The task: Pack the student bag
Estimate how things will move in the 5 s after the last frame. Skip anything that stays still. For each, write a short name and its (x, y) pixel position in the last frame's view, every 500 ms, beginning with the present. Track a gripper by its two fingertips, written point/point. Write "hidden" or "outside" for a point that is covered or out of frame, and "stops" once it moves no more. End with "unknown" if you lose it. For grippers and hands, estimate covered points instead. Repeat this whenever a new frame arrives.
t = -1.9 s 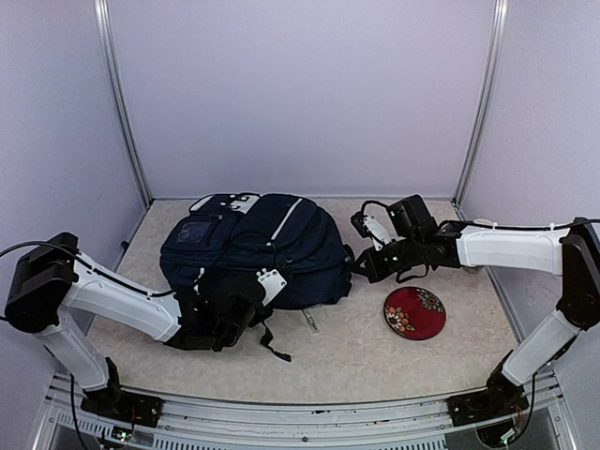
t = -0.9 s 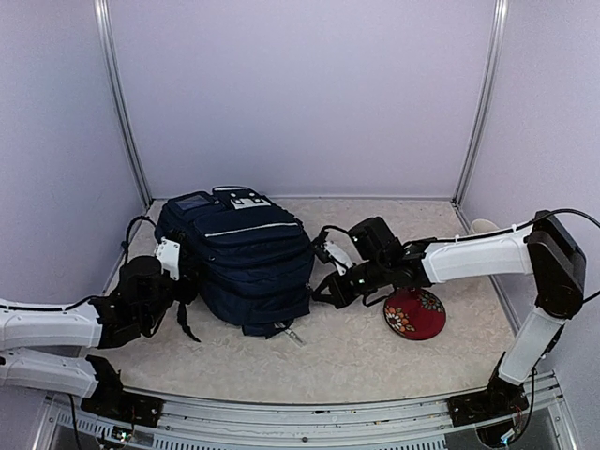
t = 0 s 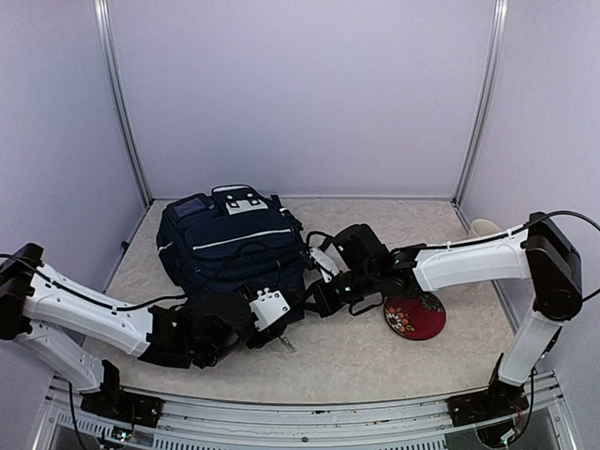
navy blue backpack: (234, 260) (234, 259) (234, 262) (234, 279) (234, 279) (234, 279) (237, 281) (251, 293) (260, 297) (256, 296) (255, 294)
white pen with clear cap: (280, 336) (280, 336) (275, 340) (267, 347) (267, 347) (267, 347) (267, 347) hidden hidden hidden hidden
robot's left gripper: (264, 283)/(282, 311) (266, 285)/(275, 303) (260, 295)/(261, 297) (250, 318)/(251, 320) (249, 317)/(250, 319) (250, 317)/(251, 319) (248, 316)/(249, 319) (239, 318)/(241, 321) (246, 332)/(247, 335) (229, 325)/(230, 327) (229, 310)/(230, 313)
robot's right gripper: (299, 304)/(299, 304) (300, 303)/(300, 303) (307, 292)/(307, 292) (347, 280)/(347, 280) (296, 317)/(301, 303) (282, 315)/(284, 308) (296, 310)/(296, 309) (334, 291)/(334, 291) (344, 292)/(344, 292) (342, 296)/(343, 296) (342, 290)/(344, 289)

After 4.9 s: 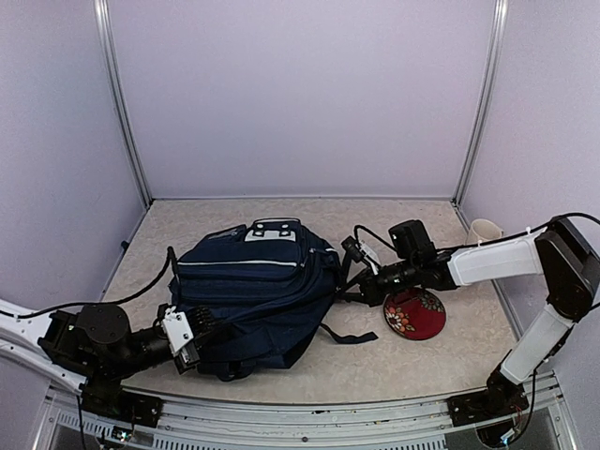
navy blue backpack: (254, 294) (260, 292) (267, 290) (272, 289) (272, 289) (271, 289) (267, 291) (264, 292) stops
robot's left gripper: (226, 317)/(227, 320) (237, 188)/(239, 189) (274, 253)/(275, 255) (285, 285)/(297, 344) (213, 218)/(245, 227) (237, 226)/(268, 242) (209, 244)/(240, 253) stops
robot's right gripper: (341, 294)/(341, 293) (358, 243)/(365, 240) (370, 254)/(377, 251) (357, 252)/(364, 248) (328, 236)/(331, 233) (322, 243)/(326, 242) (319, 265)/(321, 264) (322, 274)/(323, 263) (325, 285)/(324, 268) (318, 288)/(317, 269) (311, 296)/(311, 284)

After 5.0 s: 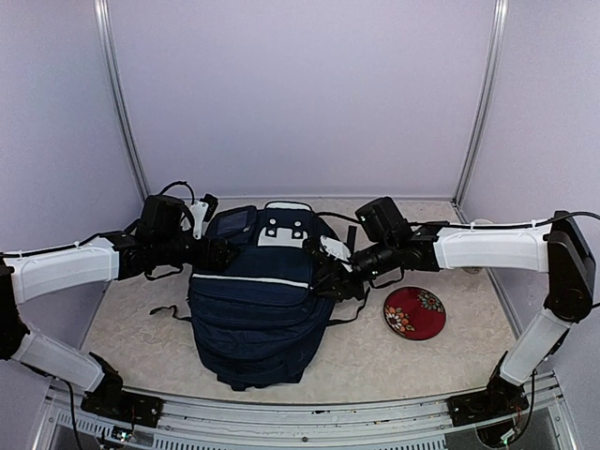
navy blue backpack: (260, 292) (260, 292) (267, 289) (286, 282) (292, 273) (289, 272) (289, 272) (289, 272) (287, 273) (281, 271) (272, 267)
robot's left gripper: (206, 242)/(237, 252) (206, 241)/(237, 252) (227, 199)/(256, 208) (218, 244)/(246, 243) (225, 268)/(256, 272) (223, 203)/(256, 226) (281, 178)/(300, 198) (309, 200)/(316, 216) (310, 208)/(311, 209) (295, 201)/(296, 203) (282, 194)/(283, 195)
robot's right gripper: (311, 295)/(311, 285) (319, 304)/(319, 303) (326, 295)/(326, 294) (345, 231)/(345, 231) (338, 207)/(338, 207) (331, 207)/(332, 207) (326, 204)/(327, 203) (325, 206)/(326, 206) (328, 210)/(328, 209) (331, 211)/(331, 211) (342, 238)/(342, 238)

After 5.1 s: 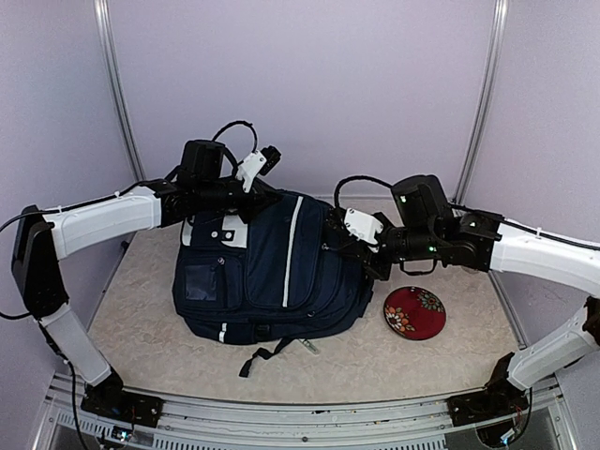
navy blue backpack: (270, 266) (264, 267) (255, 267) (259, 267) (259, 267) (259, 267) (259, 267) (261, 266) (262, 265) (261, 260) (259, 255)
robot's left gripper: (277, 193)/(278, 195) (268, 191)/(269, 193) (266, 193)/(268, 194) (265, 192)/(267, 194) (266, 193)/(268, 195) (268, 194)/(269, 195) (268, 194)/(269, 195) (247, 135)/(277, 158) (264, 234)/(301, 270) (264, 234)/(290, 255) (249, 212)/(253, 214)
robot's right gripper: (338, 253)/(338, 253) (316, 308)/(316, 308) (277, 318)/(278, 316) (307, 241)/(318, 231) (297, 233)/(306, 232) (310, 235)/(322, 235) (295, 243)/(297, 243) (286, 218)/(287, 218) (287, 204)/(287, 204) (287, 200)/(288, 200) (307, 179)/(320, 181)

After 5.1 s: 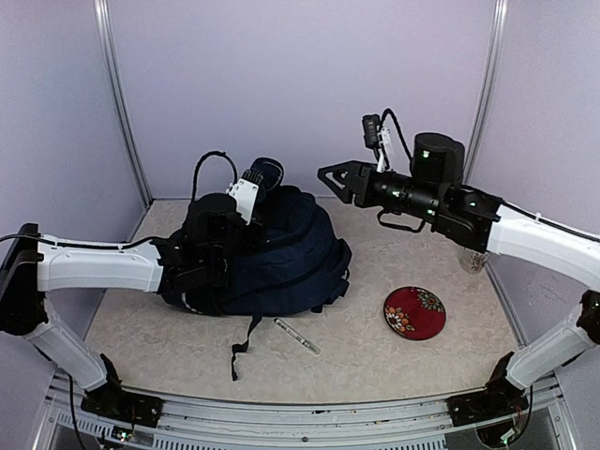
navy blue backpack: (259, 254) (235, 228) (227, 233) (221, 240) (216, 252) (219, 258) stops
white pen with clear cap: (297, 336) (297, 336) (297, 336) (301, 338) (313, 331) (277, 228) (241, 222) (229, 224) hidden hidden hidden
robot's left gripper: (244, 202)/(249, 204) (215, 172)/(220, 173) (202, 179)/(206, 180) (198, 186)/(202, 187) (206, 203)/(211, 204) (209, 212)/(213, 213) (214, 215)/(219, 217) (213, 214)/(217, 216) (208, 211)/(213, 212) stops
robot's right gripper: (318, 174)/(332, 175) (308, 300)/(324, 288) (286, 344)/(304, 326) (302, 343)/(303, 341) (325, 353)/(326, 352) (277, 213)/(278, 213) (236, 231)/(237, 232) (224, 214)/(234, 226) (243, 211)/(267, 202) (332, 251)/(353, 240) (330, 275)/(339, 267)

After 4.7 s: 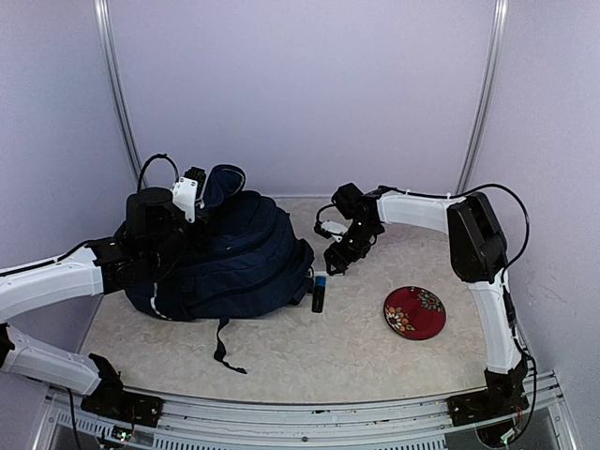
white marker with red cap: (322, 274) (323, 275) (328, 279) (325, 279) (331, 284) (341, 304) (327, 290) (293, 248) (259, 205) (230, 204) (225, 219)
black highlighter with blue cap: (319, 294) (319, 294) (318, 294) (317, 293) (304, 301) stops
robot's right gripper: (330, 272)/(346, 261) (334, 279)/(340, 274) (356, 316)/(361, 313) (324, 287)/(338, 278) (331, 288)/(335, 285) (346, 329)/(359, 320) (342, 309)/(344, 308) (343, 296)/(344, 295) (268, 192)/(269, 192) (228, 205)/(232, 208) (220, 214)/(240, 212)

